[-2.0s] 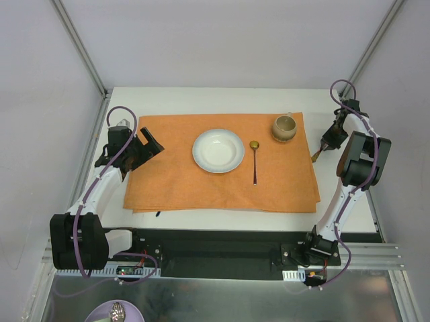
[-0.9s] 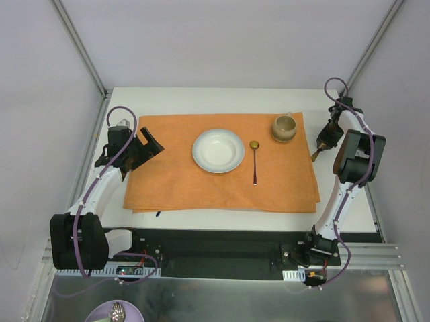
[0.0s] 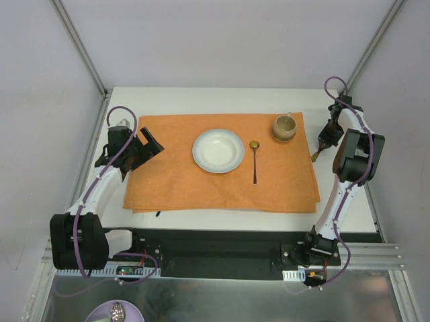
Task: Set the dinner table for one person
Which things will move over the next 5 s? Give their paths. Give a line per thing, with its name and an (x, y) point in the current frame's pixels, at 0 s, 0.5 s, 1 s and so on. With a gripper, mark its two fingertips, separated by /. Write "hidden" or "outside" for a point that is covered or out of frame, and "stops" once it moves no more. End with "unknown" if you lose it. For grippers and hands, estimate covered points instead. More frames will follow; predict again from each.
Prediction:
robot's right gripper: (322, 149)/(322, 149) (322, 150)/(323, 150) (322, 150)/(324, 151) (319, 151)/(324, 154) (318, 152)/(322, 155) (321, 154)/(321, 154) (323, 151)/(323, 151) (320, 151)/(325, 154) (316, 153)/(322, 156) stops

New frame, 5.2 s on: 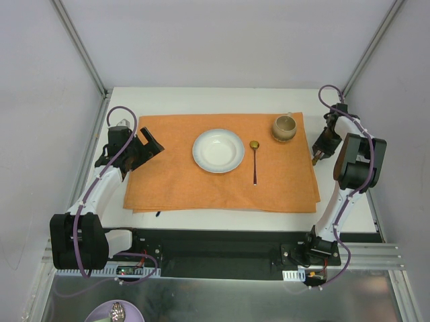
robot's left gripper: (145, 159)/(163, 147) (145, 159)/(163, 147) (145, 159)/(163, 147) (145, 160)/(163, 148) (136, 150)/(153, 137) (126, 149)/(144, 137) (137, 168)/(159, 161) (143, 192)/(167, 188) (148, 216)/(170, 209) (143, 216)/(166, 210) (149, 216)/(169, 211)
robot's right gripper: (316, 155)/(321, 158) (319, 157)/(319, 157) (321, 154)/(321, 154) (318, 145)/(325, 149) (251, 156)/(259, 156) (233, 170)/(240, 169) (237, 163)/(244, 162) (234, 173)/(241, 173) (231, 174)/(238, 174) (229, 175)/(236, 175) (228, 176)/(235, 176)

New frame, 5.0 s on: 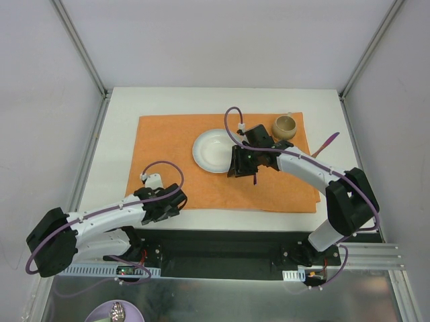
robot's left gripper: (149, 216)/(169, 211) (155, 209)/(177, 206) (157, 209)/(178, 204) (160, 208)/(177, 205) (163, 208)/(174, 206) (173, 213)/(182, 211) (187, 222)/(196, 219) (186, 224)/(199, 218) (174, 226)/(188, 222) (173, 222)/(187, 220) (175, 221)/(189, 218)

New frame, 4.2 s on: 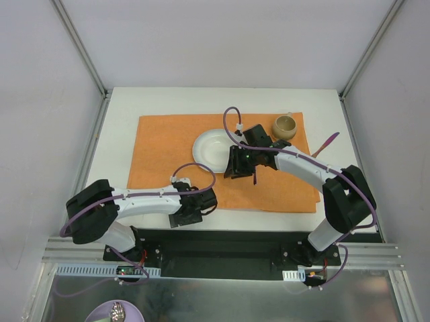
robot's left gripper: (174, 223)/(189, 221) (173, 222)/(187, 219) (176, 220)/(191, 218) (185, 218)/(200, 217) (188, 219)/(202, 218) (189, 217)/(204, 216) (190, 212)/(203, 210) (191, 210)/(199, 209) (194, 209)/(195, 209) (194, 210)/(196, 210) (197, 219)/(199, 218)

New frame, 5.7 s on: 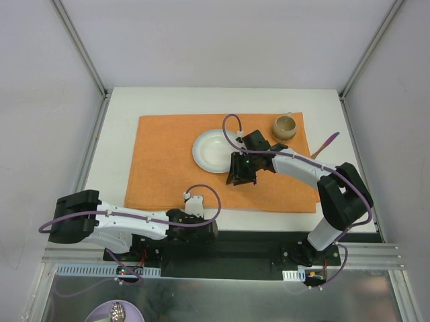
robot's left gripper: (196, 240)/(199, 240) (184, 249)/(189, 250) (179, 244)/(196, 246) (187, 233)/(203, 234) (191, 230)/(206, 230) (196, 230)/(204, 230) (198, 231)/(200, 231) (199, 229)/(201, 229) (198, 237)/(200, 237) (189, 262)/(191, 262) (188, 264)/(190, 265)

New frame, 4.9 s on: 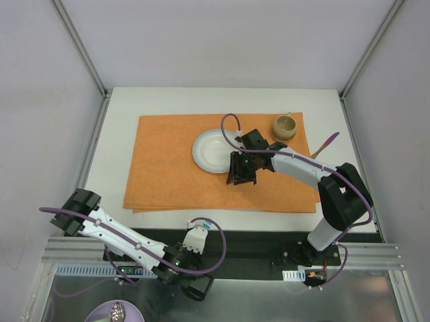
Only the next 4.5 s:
blue metal fork: (198, 248) (184, 223) (177, 202) (181, 182) (183, 170) (183, 158) (176, 164) stops
robot's left gripper: (189, 266)/(191, 267) (179, 246)/(181, 247) (173, 224)/(175, 224) (180, 201)/(181, 201) (180, 185)/(182, 185) (180, 173)/(182, 173) (175, 180)/(176, 180) (166, 181)/(185, 179) (165, 175)/(182, 173) (199, 184)/(200, 184)
robot's right gripper: (227, 183)/(234, 183) (228, 184)/(235, 184) (229, 183)/(235, 184) (229, 184)/(236, 184) (230, 183)/(237, 184) (232, 184)/(238, 184) (232, 184)/(238, 185) (232, 184)/(239, 185) (238, 183)/(243, 183) (241, 183)/(241, 183)

